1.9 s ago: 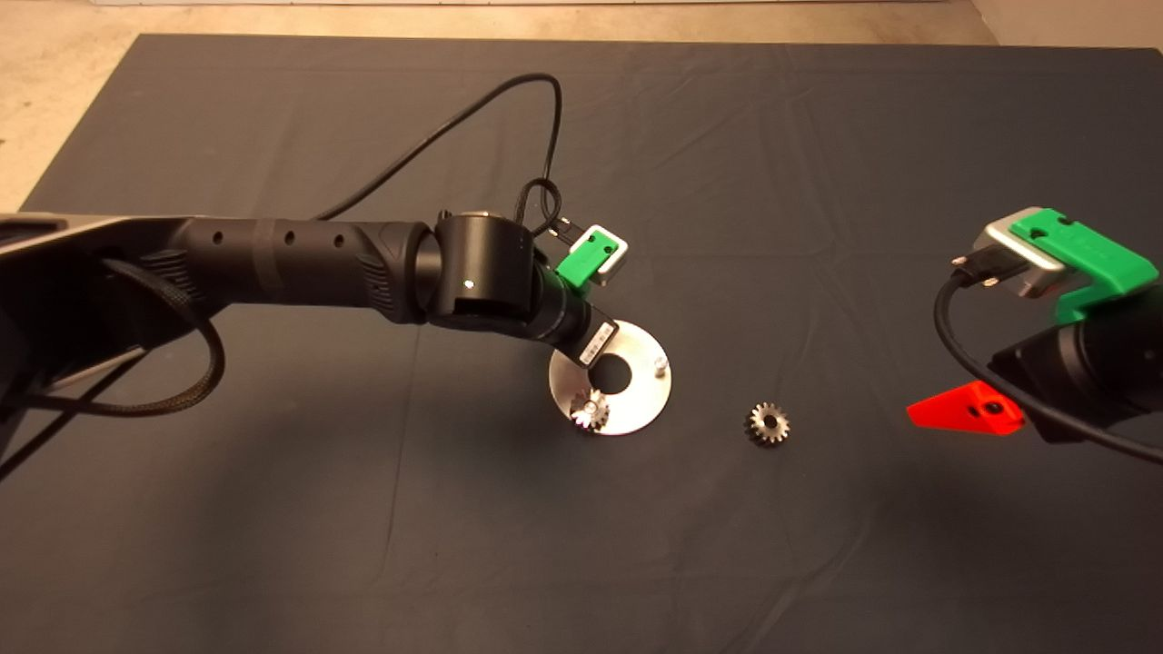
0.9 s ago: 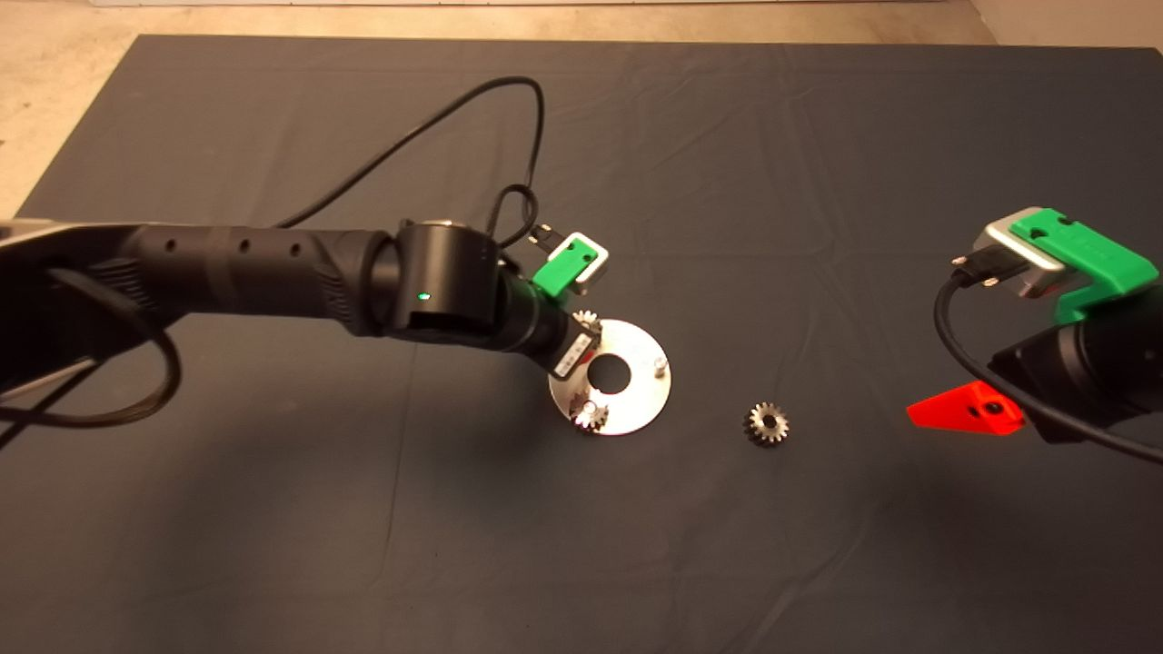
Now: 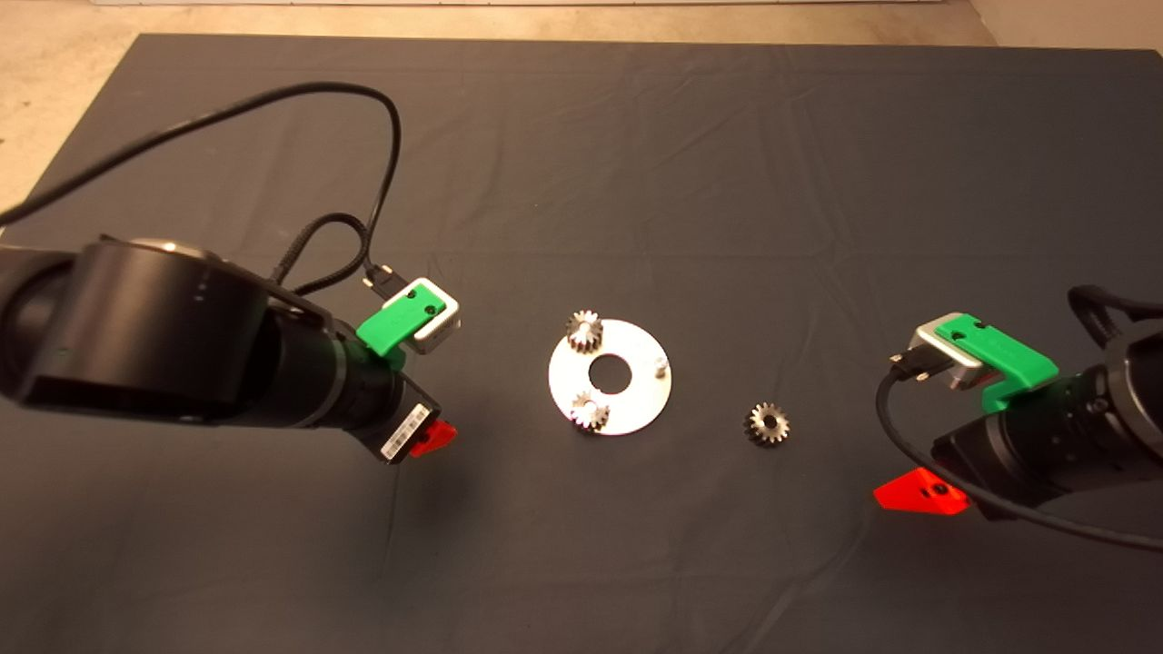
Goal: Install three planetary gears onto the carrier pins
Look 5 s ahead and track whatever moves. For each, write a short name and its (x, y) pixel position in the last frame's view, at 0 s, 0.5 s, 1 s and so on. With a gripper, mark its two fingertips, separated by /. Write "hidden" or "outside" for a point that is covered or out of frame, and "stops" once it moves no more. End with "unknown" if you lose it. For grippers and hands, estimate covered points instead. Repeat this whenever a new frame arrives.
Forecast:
robot's left gripper: (383, 379)/(444, 429) (381, 419)/(449, 472) (386, 421)/(458, 476) (387, 415)/(466, 472) (383, 426)/(465, 482) stops
robot's right gripper: (889, 491)/(975, 449) (857, 484)/(937, 443) (823, 453)/(900, 417) (808, 475)/(881, 438) (787, 472)/(858, 436) (758, 456)/(827, 420) (746, 450)/(813, 414) (729, 455)/(794, 418) (727, 455)/(791, 419) (732, 449)/(787, 418) (739, 443)/(786, 417)

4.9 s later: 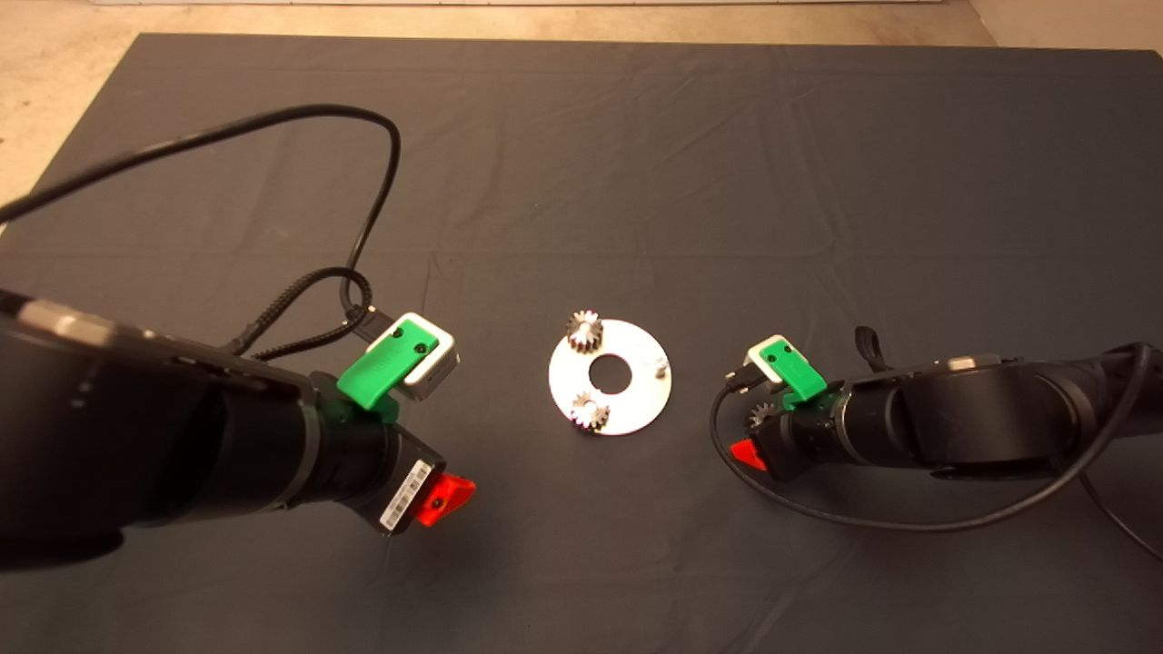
small silver planetary gear: (769, 423) (769, 423) (769, 422) (769, 422) (769, 404) (769, 382) (740, 362) hidden hidden hidden hidden
robot's right gripper: (738, 444)/(786, 417) (744, 438)/(784, 416) (749, 434)/(783, 417) (752, 431)/(779, 417) (752, 430)/(779, 417) (756, 396)/(782, 383) (731, 366)/(757, 352) (685, 364)/(711, 349) (651, 357)/(676, 343) stops

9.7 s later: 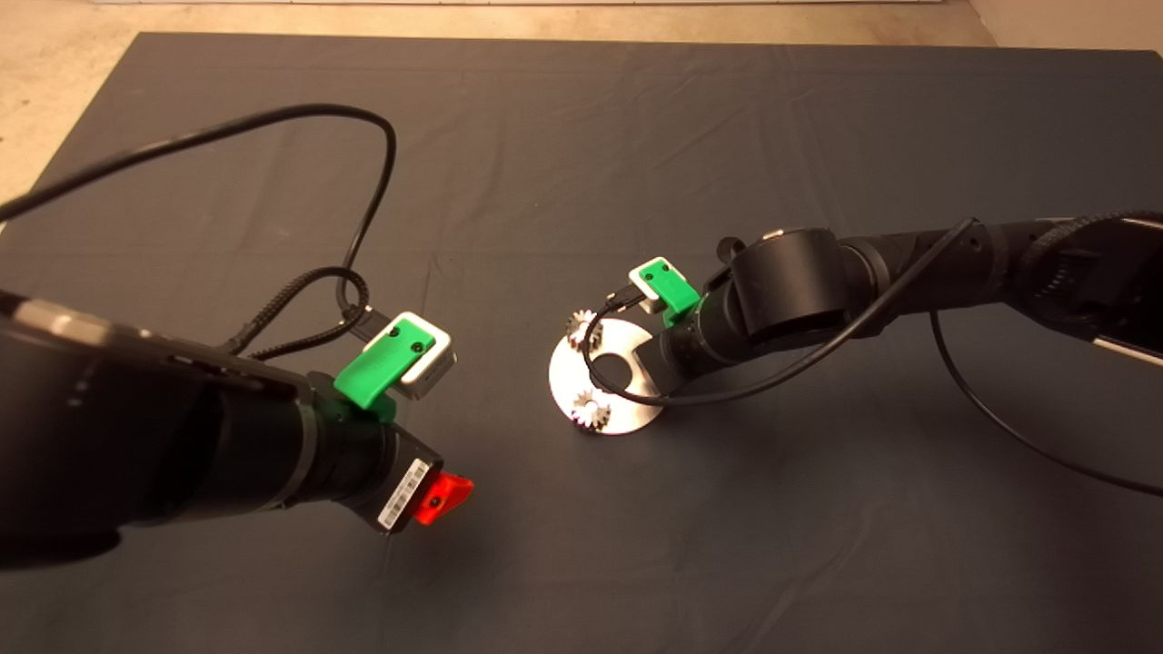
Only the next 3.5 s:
robot's left gripper: (376, 429)/(459, 484) (376, 429)/(459, 484) (376, 429)/(459, 484) (376, 429)/(459, 484) (375, 429)/(458, 484) (433, 440)/(512, 507) (491, 463)/(572, 540) (488, 467)/(570, 546)
robot's right gripper: (648, 366)/(673, 352) (648, 365)/(674, 351) (645, 365)/(675, 349) (641, 367)/(675, 348) (659, 359)/(694, 338) (795, 413)/(835, 394) (774, 501)/(809, 477) (686, 545)/(716, 507)

